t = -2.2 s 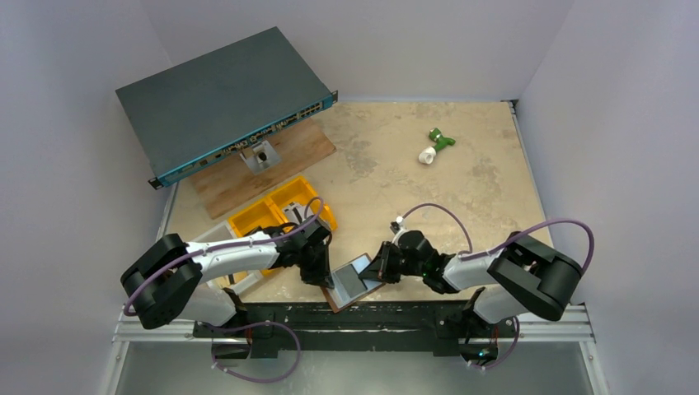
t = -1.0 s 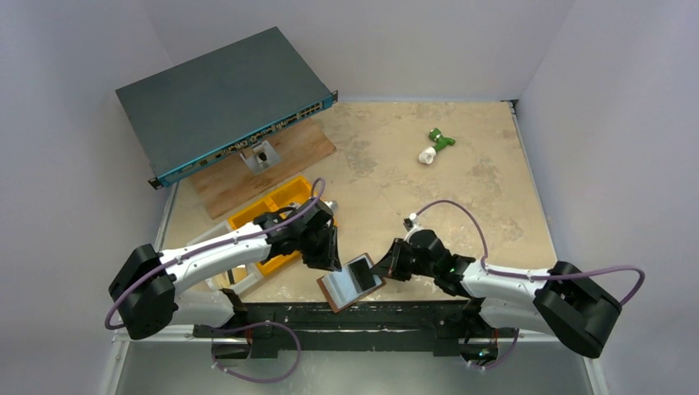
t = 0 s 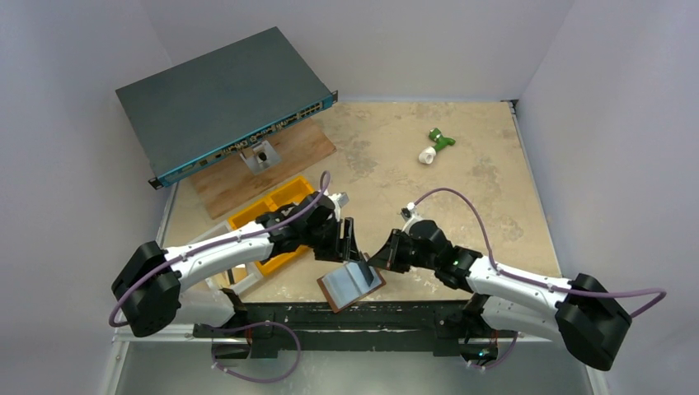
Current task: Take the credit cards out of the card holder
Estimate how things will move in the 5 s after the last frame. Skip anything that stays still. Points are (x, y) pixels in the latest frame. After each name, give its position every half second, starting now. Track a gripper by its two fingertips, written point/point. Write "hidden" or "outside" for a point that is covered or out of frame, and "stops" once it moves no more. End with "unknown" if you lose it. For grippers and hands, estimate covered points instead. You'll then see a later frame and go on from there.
black credit card: (366, 270) hidden hidden hidden hidden hidden hidden hidden hidden (349, 259) (334, 259)
robot's left gripper: (345, 260)/(360, 259) (342, 264)/(358, 261) (324, 262)/(339, 257) (305, 258)/(319, 251) (304, 261)/(319, 254) (305, 263)/(320, 256) (306, 263)/(321, 257) (307, 264)/(322, 259) (313, 265)/(327, 259) (326, 263)/(340, 258) (339, 259)/(344, 256)
robot's right gripper: (368, 262)/(368, 262) (368, 263)/(369, 263) (351, 263)/(365, 262) (349, 275)/(368, 269) (356, 275)/(375, 269) (351, 271)/(372, 265) (358, 275)/(378, 269) (362, 275)/(377, 271) (363, 266)/(378, 264) (351, 266)/(365, 261) (339, 270)/(352, 265)

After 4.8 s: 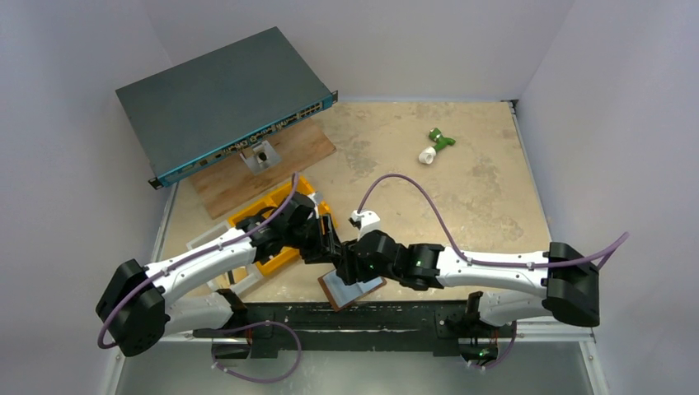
black credit card: (337, 258) (327, 261) (288, 253) (272, 247) (267, 245) (270, 247) (270, 247) hidden hidden hidden hidden
robot's left gripper: (335, 259)/(346, 254) (338, 258)/(338, 258) (283, 242)/(283, 242) (259, 233)/(259, 233) (253, 236)/(265, 231) (252, 233)/(276, 223) (274, 244)/(296, 236) (277, 251)/(299, 244) (274, 253)/(296, 246) (290, 262)/(309, 258) (320, 275)/(327, 274)
robot's right gripper: (340, 270)/(353, 265) (331, 272)/(356, 262) (340, 257)/(367, 252) (346, 252)/(373, 248) (351, 255)/(376, 251) (351, 259)/(378, 255) (343, 278)/(364, 270) (339, 285)/(353, 278) (336, 289)/(351, 282) (341, 283)/(343, 282) (344, 283)/(344, 283)

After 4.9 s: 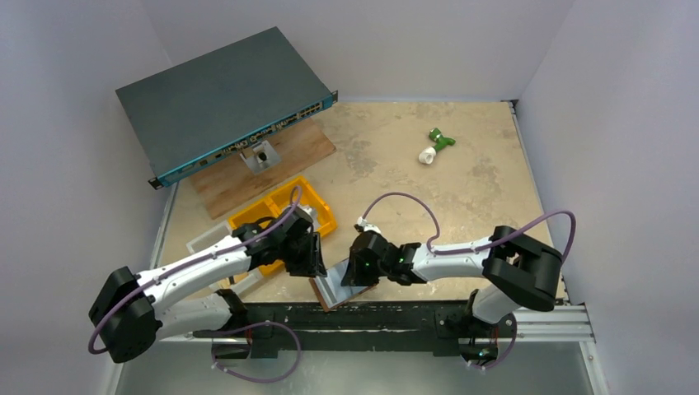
robot's left gripper: (318, 275)/(326, 274) (330, 279)/(330, 279) (337, 283)/(337, 283) (338, 281)/(338, 281) (351, 274)/(351, 274) (360, 268)/(363, 268) (320, 274)/(325, 274) (324, 281)/(326, 281) (328, 284)/(328, 284) stops
robot's right gripper: (344, 283)/(344, 283) (347, 284)/(347, 284) (348, 283)/(349, 283) (345, 274)/(353, 275) (358, 266)/(367, 267) (364, 265)/(373, 265) (344, 274)/(354, 273) (336, 278)/(345, 278) (339, 284)/(347, 284) (340, 284)/(348, 284) (349, 286)/(351, 287)

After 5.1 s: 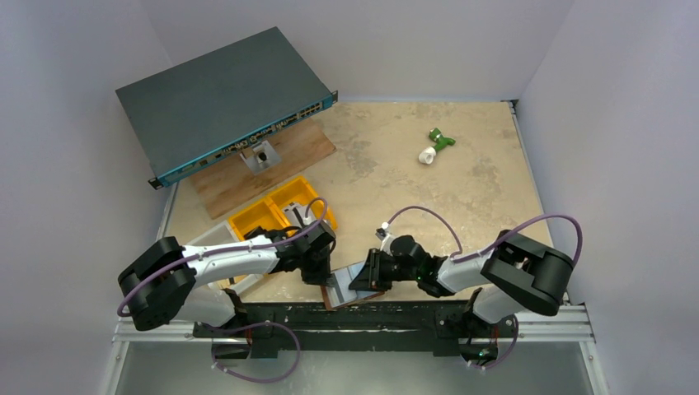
silver credit card with black stripe: (343, 287) (346, 286) (348, 283) (348, 283) (356, 278) (362, 274) (360, 264) (347, 258) (333, 247) (331, 246) (313, 227)
robot's left gripper: (332, 284)/(332, 284) (333, 284)/(333, 284) (333, 283)/(333, 283) (333, 283)/(333, 283) (333, 283)/(333, 283) (332, 283)/(332, 283) (321, 271)/(342, 269) (308, 259)/(328, 252) (318, 258)/(330, 252) (330, 249)/(330, 249) (313, 225)/(313, 225)
robot's right gripper: (349, 287)/(351, 288) (352, 285)/(352, 285) (358, 282)/(358, 282) (353, 283)/(355, 284) (360, 277)/(360, 277) (366, 274)/(366, 274) (364, 264)/(364, 264) (352, 258)/(352, 258) (338, 248)/(338, 248) (337, 248)/(338, 250) (349, 230)/(364, 239)

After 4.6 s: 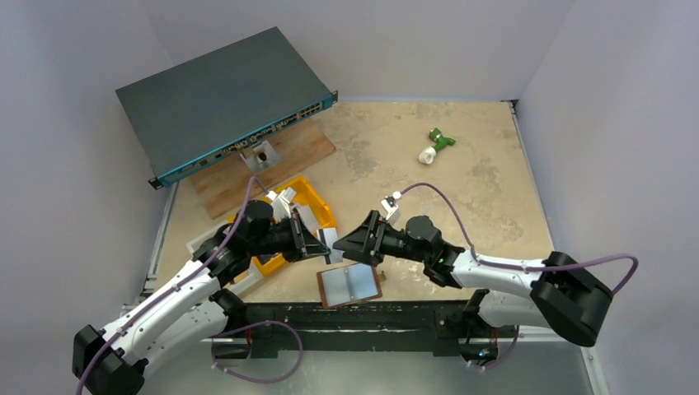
brown card holder: (349, 284) (349, 284) (349, 284) (349, 284) (349, 284) (349, 284) (345, 284) (339, 284) (335, 285) stops
silver credit card with black stripe: (330, 245) (306, 220) stops
robot's left gripper: (329, 250)/(329, 250) (309, 219)/(309, 219) (301, 214)/(301, 214) (298, 212)/(307, 209) (296, 221)/(310, 216) (286, 247)/(299, 243) (285, 255)/(298, 251) (295, 265)/(306, 263) (313, 277)/(320, 276) (314, 282)/(322, 280) (319, 285)/(323, 284)
robot's right gripper: (335, 245)/(342, 253) (356, 230)/(373, 240) (368, 235)/(387, 244) (365, 238)/(388, 245) (344, 259)/(368, 258) (329, 286)/(349, 280) (329, 288)/(345, 283) (334, 285)/(336, 285) stops

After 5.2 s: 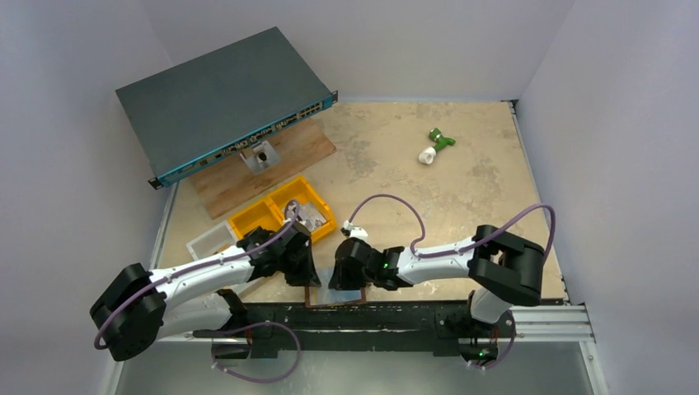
gold credit card: hidden hidden (322, 285) (322, 285) (322, 285) (322, 285) (323, 285) (326, 284) (332, 283) (336, 283) (337, 283)
robot's left gripper: (320, 283)/(320, 283) (320, 281)/(320, 281) (333, 278)/(333, 278) (349, 273)/(357, 272) (348, 273)/(361, 271) (311, 272)/(318, 271) (315, 276)/(316, 276) (316, 281)/(316, 281) (321, 280)/(321, 280) (327, 279)/(327, 279) (327, 280)/(327, 280)
robot's right gripper: (331, 285)/(333, 285) (337, 283)/(348, 282) (352, 271)/(364, 271) (360, 271)/(372, 272) (362, 271)/(374, 271) (333, 278)/(341, 278) (324, 282)/(331, 282) (329, 282)/(336, 282) (331, 281)/(337, 282) (341, 281)/(343, 281) (343, 280)/(345, 281)

